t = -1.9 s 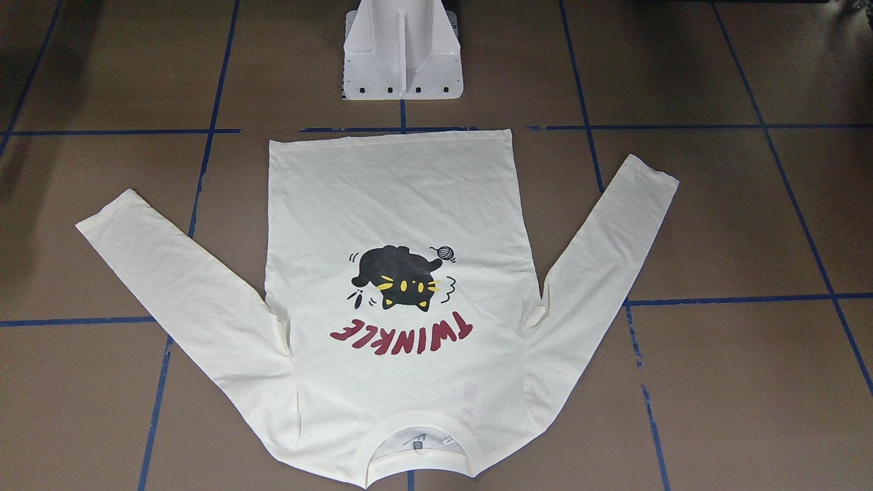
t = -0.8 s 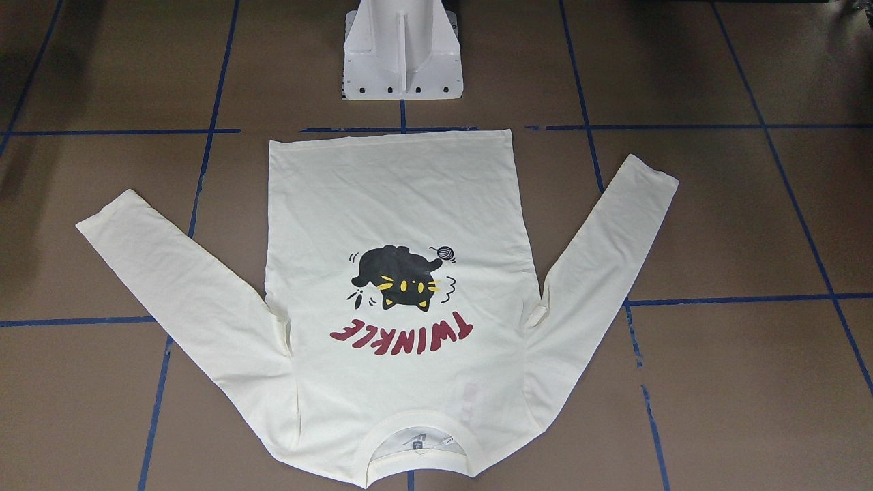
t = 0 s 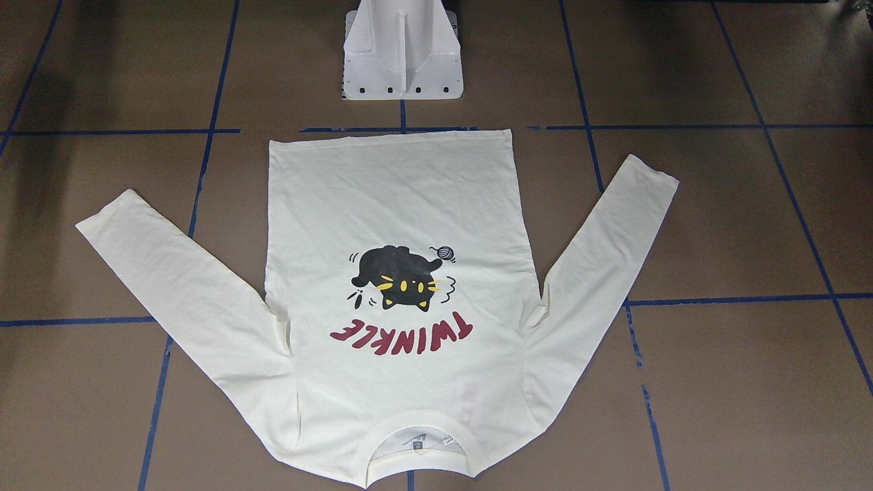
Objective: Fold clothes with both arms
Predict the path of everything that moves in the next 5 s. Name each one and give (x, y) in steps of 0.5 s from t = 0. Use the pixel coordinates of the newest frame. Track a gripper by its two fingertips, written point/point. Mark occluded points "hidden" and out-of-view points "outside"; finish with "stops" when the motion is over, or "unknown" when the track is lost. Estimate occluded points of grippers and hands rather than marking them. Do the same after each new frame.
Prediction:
robot's right gripper: outside outside outside (38, 251)/outside (87, 218)/(57, 215) (99, 224)/(76, 223) (90, 226)/(67, 225) (89, 228)/(71, 227) (85, 229)/(84, 229) (102, 215)/(102, 215) (164, 215)/(164, 215)

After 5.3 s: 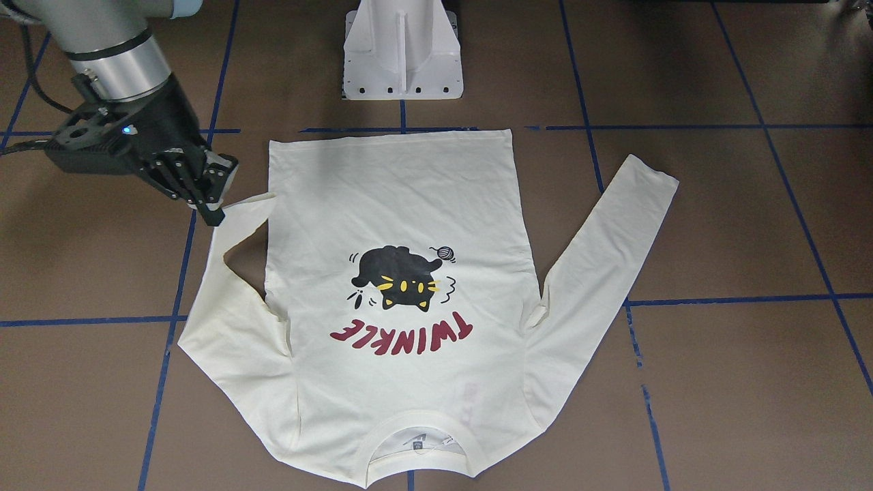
white long-sleeve shirt with cat print: (406, 307) (413, 306) (420, 305) (427, 304) stops
robot's left gripper: outside outside outside outside outside outside (836, 236)/(782, 208) (728, 186)/(682, 162) (654, 172)/(615, 153) (643, 170)/(614, 157) (638, 170)/(623, 164)
robot's right gripper: (224, 222)/(224, 222) (369, 243)/(369, 243) (489, 270)/(488, 270) (532, 288)/(531, 288) (572, 290)/(541, 288) (566, 299)/(496, 292) (402, 320)/(326, 322) (205, 312)/(127, 329) (94, 274)/(18, 293) (82, 265)/(5, 283) (81, 264)/(5, 282)

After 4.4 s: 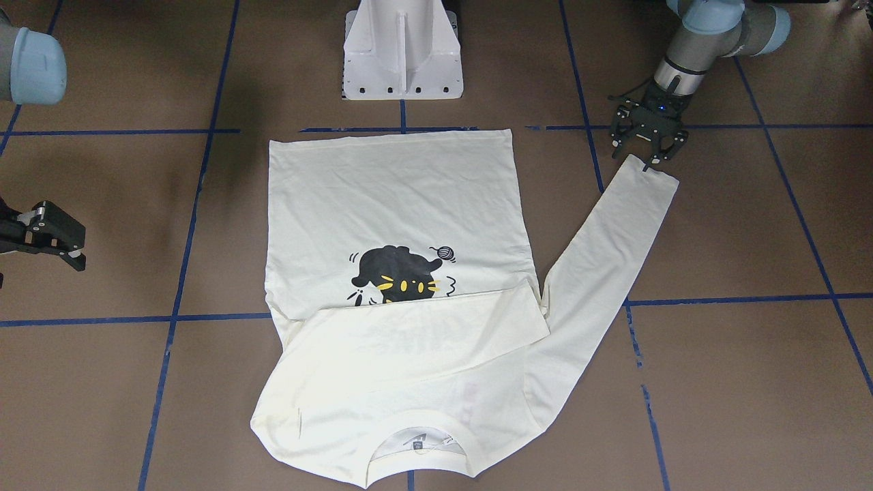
white long-sleeve shirt with cat print: (427, 304) (427, 305) (427, 305) (424, 306) (418, 308) (412, 310) (409, 310) stops
robot's left gripper: (644, 170)/(614, 157) (638, 170)/(622, 164) (636, 169)/(635, 169) (663, 198)/(662, 197) (654, 251)/(652, 250) (560, 294)/(558, 294) (408, 322)/(406, 321) (346, 313)/(344, 313) (306, 305)/(305, 305) (306, 300)/(269, 285) (342, 304)/(285, 279)
robot's right gripper: (82, 266)/(6, 283) (81, 264)/(5, 282) (82, 265)/(6, 282) (66, 264)/outside (2, 254)/outside outside outside outside outside outside (31, 262)/outside

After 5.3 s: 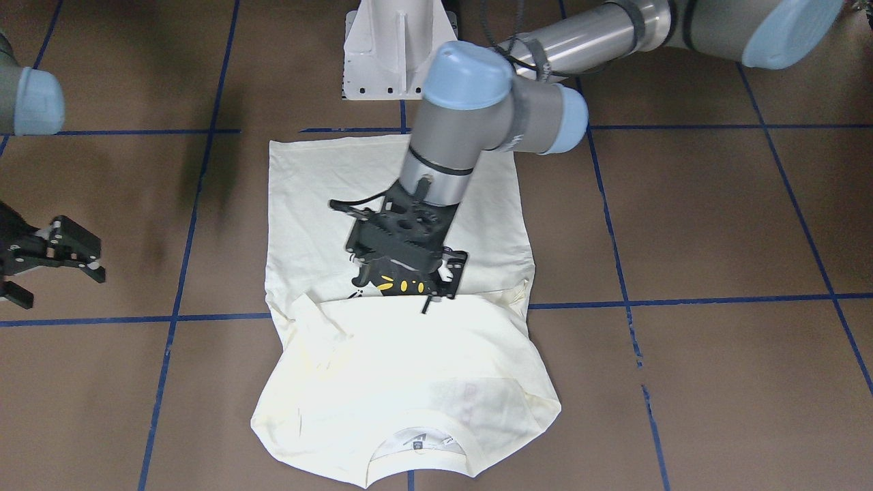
robot's left gripper: (419, 310)/(362, 282) (579, 326)/(518, 290) (606, 310)/(545, 273) (604, 301)/(542, 263) (600, 298)/(538, 261) (600, 298)/(538, 261) (601, 299)/(539, 262) (604, 300)/(543, 264) (600, 299)/(540, 264) (600, 297)/(540, 264) (560, 270)/(505, 245)
robot's right gripper: (101, 278)/(34, 301) (244, 319)/(182, 335) (339, 334)/(286, 341) (376, 335)/(331, 339) (361, 328)/(324, 334) (350, 331)/(324, 336) (337, 338)/(322, 341) (300, 346)/(300, 346) (282, 351)/(267, 356) (296, 344)/(239, 364) (295, 298)/(234, 313)

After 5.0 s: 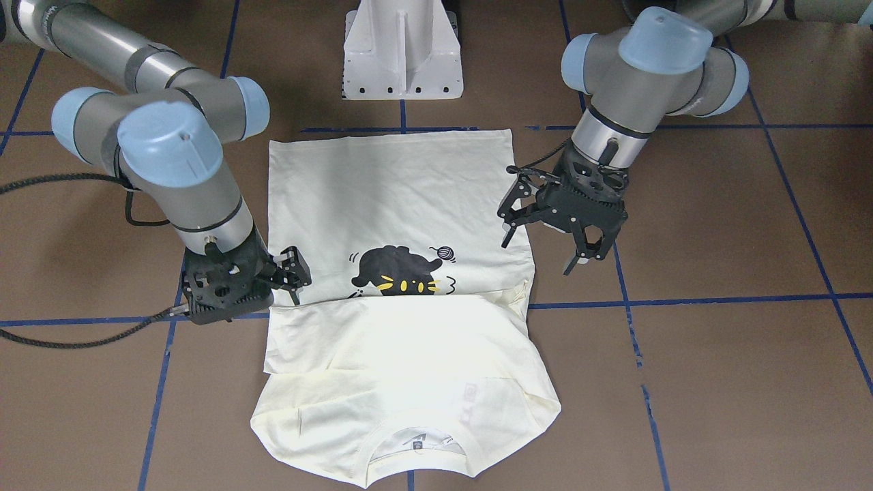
robot's left gripper: (561, 270)/(505, 245) (527, 209)/(480, 195) (507, 174)/(471, 167) (493, 148)/(476, 146) (501, 140)/(482, 139) (513, 139)/(494, 138) (510, 133)/(492, 132) (510, 132)/(492, 131) (515, 132)/(498, 132) (513, 131)/(498, 131) (506, 130)/(498, 129)
robot's right gripper: (295, 299)/(235, 314) (274, 200)/(222, 202) (279, 157)/(239, 157) (287, 136)/(254, 128) stops

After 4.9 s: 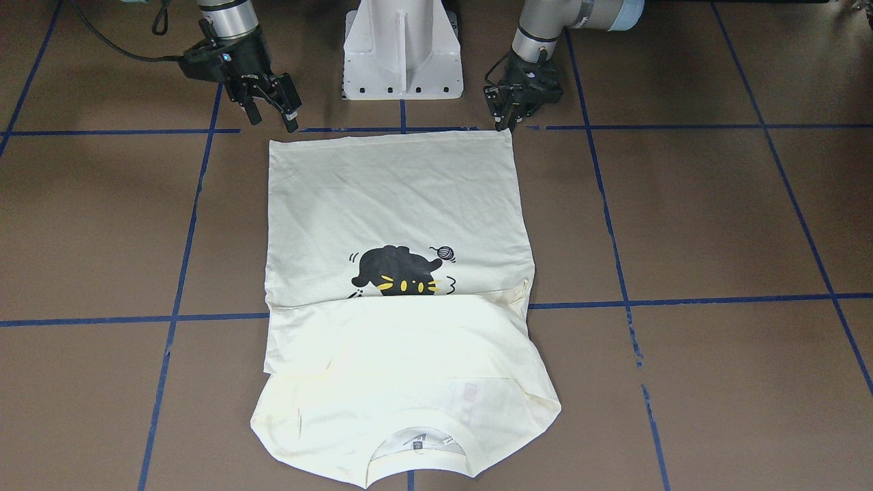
white long-sleeve shirt with cat print: (402, 310) (402, 310) (402, 310) (402, 310) (402, 310) (402, 310) (402, 310) (402, 310) (402, 309) (401, 275) (399, 227)
robot's left gripper: (508, 130)/(497, 130) (501, 129)/(500, 129) (498, 126)/(498, 126) (497, 124)/(497, 124) (497, 124)/(496, 124) (496, 125)/(496, 125) (496, 125)/(496, 125) (496, 124)/(495, 124) (496, 124)/(496, 124) (498, 89)/(498, 89) (519, 5)/(519, 5)
robot's right gripper: (293, 132)/(259, 125) (293, 133)/(259, 126) (291, 136)/(257, 128) (284, 139)/(253, 133) (280, 137)/(254, 132) (284, 142)/(262, 137) (280, 147)/(262, 143) (286, 152)/(273, 149) (277, 152)/(276, 152) (272, 122)/(271, 121) (245, 35)/(244, 35)

